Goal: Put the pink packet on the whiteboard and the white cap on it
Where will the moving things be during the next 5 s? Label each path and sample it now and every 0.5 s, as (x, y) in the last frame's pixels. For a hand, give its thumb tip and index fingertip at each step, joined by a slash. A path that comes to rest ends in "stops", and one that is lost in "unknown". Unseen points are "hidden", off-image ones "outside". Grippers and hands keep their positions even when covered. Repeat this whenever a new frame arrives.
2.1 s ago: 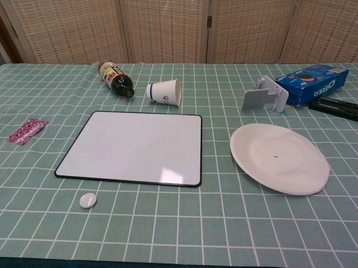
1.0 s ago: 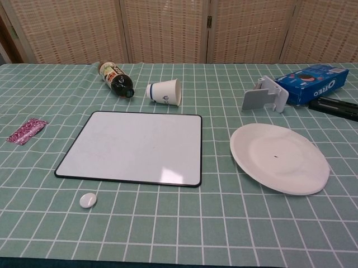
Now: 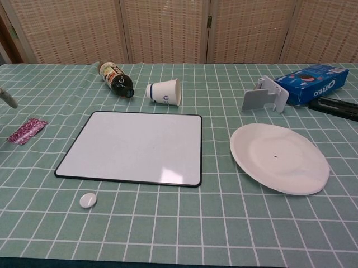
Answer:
pink patterned packet: (27, 131) (27, 131) (27, 131) (24, 138) (21, 143) (21, 143) (21, 143) (21, 143) (21, 142) (24, 140) (25, 138)
robot hand: (0, 130)/(15, 106) (0, 134)/(32, 111) (0, 136)/(34, 116) (0, 141)/(36, 123) (0, 139)/(43, 128) (3, 131)/(43, 117) (16, 143)/(41, 119) (19, 150)/(41, 120) (14, 155)/(40, 116) (9, 149)/(31, 111) (9, 146)/(27, 115)

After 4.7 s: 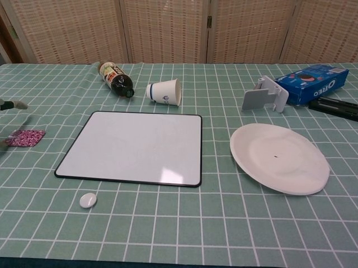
pink patterned packet: (25, 138) (25, 138) (25, 138) (26, 138) (33, 134) (60, 127) (98, 132) (110, 149) (111, 152) stops
robot hand: (7, 145)/(26, 107) (10, 147)/(28, 120) (14, 148)/(30, 128) (16, 148)/(30, 130) (23, 142)/(35, 125) (49, 136)/(62, 118) (86, 141)/(103, 122) (95, 152)/(118, 127) (89, 165)/(116, 143) (83, 196)/(110, 178) (83, 206)/(107, 191)

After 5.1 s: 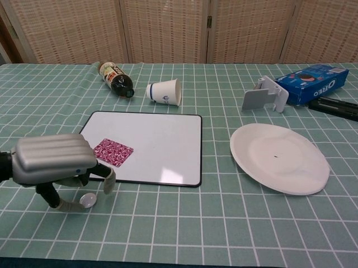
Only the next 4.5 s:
white round cap: (88, 200) (89, 199) (89, 199) (86, 198) (92, 168) (110, 149) (116, 150) (120, 151) stops
robot hand: (83, 207)/(107, 192) (82, 208)/(104, 193) (82, 208)/(101, 194) (81, 208)/(96, 193) (88, 176)/(102, 162) (107, 157)/(117, 143) (107, 153)/(129, 131) (86, 135)/(109, 103) (25, 112)/(39, 80) outside

